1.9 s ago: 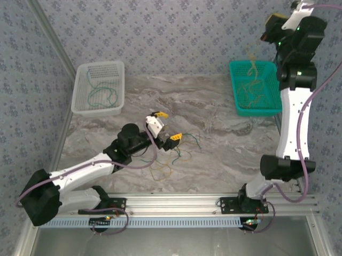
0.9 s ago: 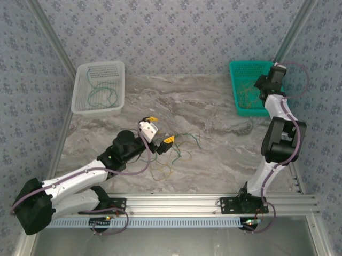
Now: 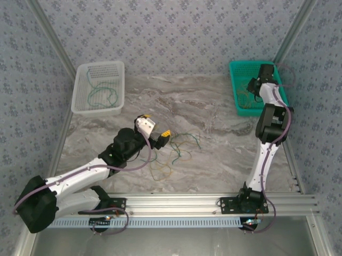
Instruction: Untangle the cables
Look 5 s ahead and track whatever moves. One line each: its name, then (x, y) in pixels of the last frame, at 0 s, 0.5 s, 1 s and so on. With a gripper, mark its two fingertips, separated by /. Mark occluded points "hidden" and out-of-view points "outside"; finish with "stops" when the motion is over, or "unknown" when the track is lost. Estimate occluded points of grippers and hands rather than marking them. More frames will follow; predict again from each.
long green cable: (159, 148) (159, 148) (159, 148) (159, 148) (159, 149) (157, 142) (156, 134) (160, 124) (159, 121) (161, 120) (163, 122)
yellow cable: (170, 160) (170, 160) (170, 160) (170, 160) (168, 160) (165, 157) (164, 154) (165, 152) (164, 149) (167, 142) (174, 135)
robot's left gripper: (152, 118)/(168, 130) (141, 115)/(159, 123) (136, 125)/(152, 126) (147, 143)/(158, 144) (154, 144)/(155, 144) (146, 132)/(146, 132) (142, 119)/(142, 119) (146, 118)/(146, 118) (148, 115)/(148, 115) (143, 115)/(143, 115) (140, 120)/(140, 120)
robot's right gripper: (252, 87)/(256, 90) (251, 75)/(267, 83) (185, 128)/(197, 122) (183, 141)/(192, 133) (186, 135)/(197, 127) (192, 132)/(204, 125) (197, 130)/(211, 124) (192, 138)/(207, 126) (165, 150)/(174, 135) (175, 129)/(175, 129) (193, 123)/(193, 122)

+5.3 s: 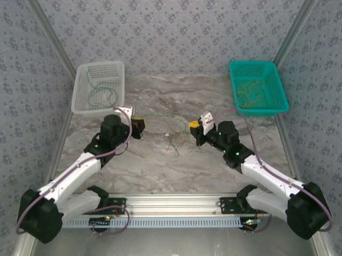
long green cable: (164, 121) (164, 128) (176, 131) (187, 116) (191, 102) (189, 97) (184, 96) (182, 96) (179, 95) (181, 95) (200, 93)
yellow cable: (175, 134) (175, 136) (180, 137) (187, 127) (192, 115) (193, 109) (191, 107) (189, 107) (187, 107) (189, 108) (204, 107)
short green cable: (182, 140) (182, 140) (182, 140) (184, 139) (187, 140) stops
robot's left gripper: (143, 119)/(144, 119) (143, 118)/(149, 119) (137, 119)/(147, 121) (147, 130)/(158, 137) (169, 123)/(178, 135) (181, 120)/(189, 132) (185, 119)/(190, 128) (187, 119)/(191, 127) (190, 114)/(196, 125) (193, 118)/(194, 118) (182, 122)/(182, 122)
robot's right gripper: (189, 125)/(190, 124) (185, 124)/(186, 123) (186, 118)/(186, 118) (200, 98)/(201, 98) (206, 84)/(206, 84) (202, 78)/(203, 78) (198, 76)/(199, 76) (196, 77)/(196, 77) (190, 78)/(190, 78) (194, 81)/(194, 81) (236, 87)/(237, 87)

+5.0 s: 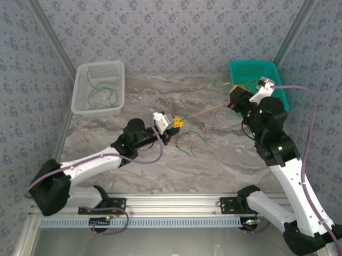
long green cable: (200, 93) (190, 103) (186, 107) (220, 117) (200, 118) (182, 128) (171, 138) (164, 136) (153, 125) (133, 116) (114, 108)
yellow cable: (204, 107) (199, 116) (198, 117) (209, 124) (196, 128) (184, 134) (177, 138) (173, 138) (177, 134) (190, 130) (203, 127)
robot's left gripper: (182, 122)/(182, 122) (172, 127)/(173, 128) (165, 127)/(166, 129) (159, 127)/(164, 133) (159, 122)/(167, 130) (158, 120)/(167, 130) (155, 116)/(165, 130) (162, 118)/(166, 125) (153, 115)/(153, 115) (125, 111)/(125, 111) (102, 112)/(102, 112)
robot's right gripper: (236, 86)/(236, 87) (233, 105)/(233, 105) (225, 107)/(226, 107) (223, 101)/(223, 101) (207, 102)/(207, 102) (186, 115)/(186, 115) (174, 123)/(174, 123) (167, 125)/(167, 125) (176, 118)/(176, 118) (198, 108)/(199, 108) (224, 101)/(225, 101)

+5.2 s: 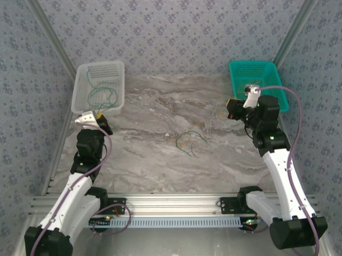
long green cable: (106, 105) (109, 90) (111, 80) (111, 83) (111, 86) (110, 88) (109, 87) stops
yellow cable: (208, 125) (208, 126) (207, 126) (207, 127) (207, 127) (207, 127) (205, 128) (205, 131) (202, 133) (199, 134) (198, 134)
robot's left gripper: (100, 114)/(100, 114) (100, 103)/(100, 103) (85, 71)/(85, 71) (84, 69)/(84, 69) (102, 86)/(102, 86) (99, 95)/(99, 95) (97, 98)/(104, 97) (90, 74)/(105, 72) (125, 108)/(139, 108) (126, 121)/(140, 121) (127, 122)/(141, 122)
robot's right gripper: (229, 100)/(230, 100) (232, 102)/(233, 102) (233, 102)/(233, 102) (233, 103)/(234, 103) (233, 103)/(233, 103) (230, 104)/(230, 104) (226, 104)/(227, 104) (226, 110)/(226, 110) (222, 122)/(223, 123) (206, 125)/(214, 125) (204, 125)/(213, 125)

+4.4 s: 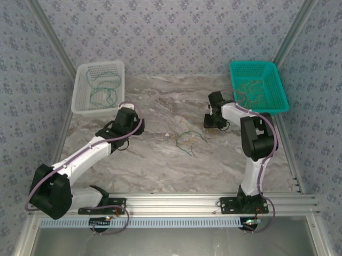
yellow cable: (199, 134) (198, 134) (197, 133) (197, 133) (198, 129) (209, 115) (238, 88) (258, 69) (255, 82) (253, 93) (254, 96)
robot's right gripper: (208, 126)/(215, 126) (205, 125)/(214, 125) (200, 121)/(212, 122) (200, 124)/(209, 125) (204, 123)/(205, 123) (214, 107)/(214, 107) (255, 70)/(255, 71) (283, 38)/(284, 38) (293, 41)/(294, 41) (269, 90)/(269, 90) (264, 76)/(264, 76)

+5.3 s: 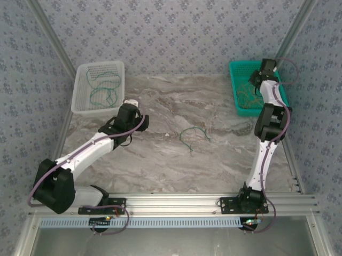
short green cable: (192, 138) (192, 138) (192, 138) (192, 138) (192, 138) (192, 138) (184, 144) (181, 146) (181, 146) (180, 145) (179, 142)
robot's left gripper: (131, 117)/(145, 118) (131, 115)/(145, 115) (131, 116)/(146, 116) (149, 129)/(164, 133) (169, 133)/(180, 138) (179, 134)/(184, 136) (173, 135)/(174, 135) (146, 125)/(159, 128) (131, 139)/(146, 139) (135, 142)/(150, 143) (147, 139)/(160, 140)
robot's right gripper: (256, 79)/(258, 81) (246, 81)/(261, 90) (239, 84)/(252, 93) (191, 122)/(201, 118) (203, 132)/(211, 130) (212, 126)/(222, 125) (207, 127)/(217, 125) (179, 138)/(188, 129) (166, 146)/(170, 137) (169, 142)/(169, 141) (170, 133)/(170, 133)

